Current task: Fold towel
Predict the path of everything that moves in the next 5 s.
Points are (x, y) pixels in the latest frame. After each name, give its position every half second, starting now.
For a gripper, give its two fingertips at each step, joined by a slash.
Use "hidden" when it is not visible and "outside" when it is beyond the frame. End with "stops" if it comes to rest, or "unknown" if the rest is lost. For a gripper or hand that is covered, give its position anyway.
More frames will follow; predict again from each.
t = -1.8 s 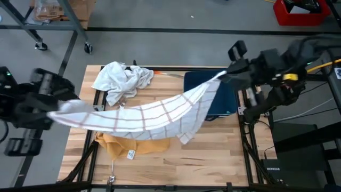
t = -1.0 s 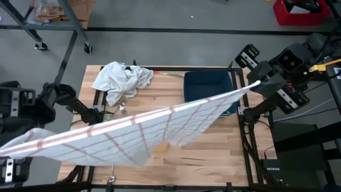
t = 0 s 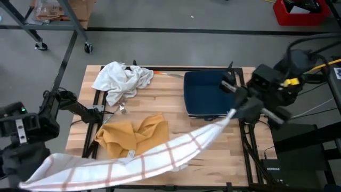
white checkered towel: (129, 163) (138, 148) (147, 132) (150, 118) (149, 99) (148, 80) (142, 79) (136, 78) (140, 103) (148, 135) (153, 156)
robot's left gripper: (21, 181)/(21, 181) (89, 118)/(89, 118) (107, 90)/(107, 90) (88, 93)/(88, 93) (68, 50)/(68, 50) (53, 10)/(53, 10) outside (80, 51)/(80, 51) (94, 129)/(94, 129) (82, 179)/(82, 179) outside
robot's right gripper: (228, 116)/(228, 115) (201, 90)/(201, 90) (195, 72)/(195, 71) (204, 80)/(204, 79) (220, 61)/(220, 61) (230, 24)/(231, 24) (208, 15)/(208, 15) (208, 47)/(208, 47) (226, 85)/(226, 85) (233, 126)/(233, 126) (225, 171)/(224, 170)

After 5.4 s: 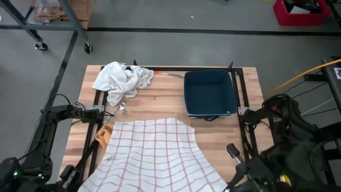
white checkered towel: (152, 159) (155, 159) (159, 158) (156, 151) (157, 139) (154, 138) (153, 136) (153, 128) (153, 130) (154, 135) (155, 137)
robot's left gripper: outside outside outside (114, 172)/(114, 172) (116, 139)/(116, 139) (117, 123)/(117, 123) (123, 110)/(123, 110) (118, 91)/(118, 91) (117, 96)/(117, 96) (120, 112)/(120, 112) (117, 136)/(117, 136)
robot's right gripper: outside outside (217, 179)/(217, 179) (205, 127)/(205, 126) (198, 111)/(199, 111) (195, 109)/(195, 109) (187, 105)/(187, 105) (186, 96)/(186, 96) (194, 94)/(194, 94) (195, 106)/(195, 106) (195, 124)/(195, 124)

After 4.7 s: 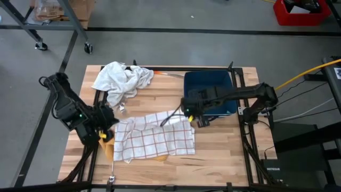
white checkered towel: (155, 137) (155, 138) (155, 139) (155, 139) (155, 139) (154, 139) (154, 139) (154, 139) (154, 139) (158, 140) (163, 140)
robot's left gripper: (120, 122)/(120, 122) (118, 141)/(118, 141) (122, 150)/(122, 150) (124, 161)/(124, 161) (121, 162)/(122, 164) (120, 159)/(122, 162) (121, 158)/(122, 162) (123, 155)/(125, 160) (127, 152)/(128, 157) (122, 145)/(124, 149) (117, 141)/(120, 145)
robot's right gripper: (194, 112)/(194, 112) (194, 130)/(194, 130) (193, 135)/(192, 135) (193, 145)/(193, 145) (195, 150)/(195, 149) (196, 150)/(196, 150) (195, 147)/(195, 147) (196, 151)/(195, 146) (187, 151)/(186, 144) (193, 145)/(192, 139) (205, 147)/(205, 142)

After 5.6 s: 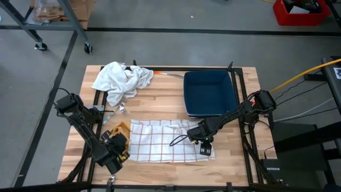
white checkered towel: (170, 141) (179, 142) (184, 143) (184, 143) (184, 143) (181, 143) (174, 143) (170, 142) stops
orange cloth: (142, 139) (142, 133) (142, 129) (142, 129) (142, 129) (140, 126) (134, 117) (131, 114) stops
robot's left gripper: (120, 140)/(124, 143) (115, 123)/(119, 125) (118, 122)/(123, 124) (141, 138)/(143, 142) (154, 143)/(156, 148) (151, 135)/(153, 139) (143, 118)/(145, 121) (155, 126)/(156, 129) (166, 148)/(165, 154) (169, 158)/(167, 165) (170, 164)/(167, 170)
robot's right gripper: (208, 149)/(209, 144) (217, 159)/(217, 154) (222, 163)/(222, 157) (221, 164)/(221, 158) (214, 158)/(213, 152) (213, 154)/(212, 148) (194, 169)/(193, 163) (193, 157)/(190, 151) (204, 148)/(200, 143) (205, 151)/(201, 146) (202, 155)/(198, 151)

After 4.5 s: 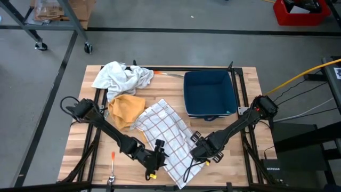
white checkered towel: (170, 142) (170, 142) (170, 143) (169, 143) (168, 144) (167, 145) (166, 146) (166, 146) (166, 146) (163, 148) (159, 143)
robot's left gripper: (169, 158)/(167, 165) (170, 164)/(167, 170) (171, 167)/(167, 173) (169, 163)/(166, 170) (166, 169)/(163, 176) (167, 175)/(164, 181) (165, 175)/(162, 182) (167, 172)/(165, 177) (166, 178)/(166, 178) (170, 179)/(170, 180) (168, 174)/(169, 174)
robot's right gripper: (205, 151)/(201, 146) (202, 155)/(198, 151) (202, 156)/(198, 152) (197, 161)/(193, 157) (196, 164)/(191, 159) (196, 170)/(191, 165) (196, 172)/(191, 168) (194, 172)/(190, 168) (192, 170)/(191, 169) (189, 170)/(188, 169) (179, 154)/(179, 153)

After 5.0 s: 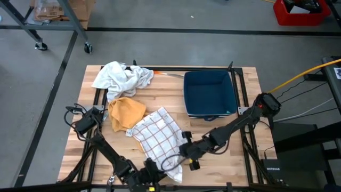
white checkered towel: (159, 143) (158, 139) (158, 139) (158, 139) (157, 139) (157, 138) (155, 136) (158, 137) stops
robot's left gripper: (168, 174)/(169, 174) (160, 168)/(160, 168) (158, 165)/(158, 165) (153, 160)/(153, 160) (155, 159)/(155, 159) (155, 160)/(155, 160) (155, 160)/(155, 160) (155, 160)/(155, 160) (155, 160)/(155, 160) stops
robot's right gripper: (179, 154)/(179, 153) (174, 143)/(174, 142) (173, 140)/(173, 136) (175, 146)/(174, 138) (180, 150)/(178, 143) (176, 152)/(175, 146) (172, 139)/(172, 133) (170, 132)/(171, 127) (170, 132)/(171, 127) (171, 137)/(171, 131) (164, 128)/(164, 121)

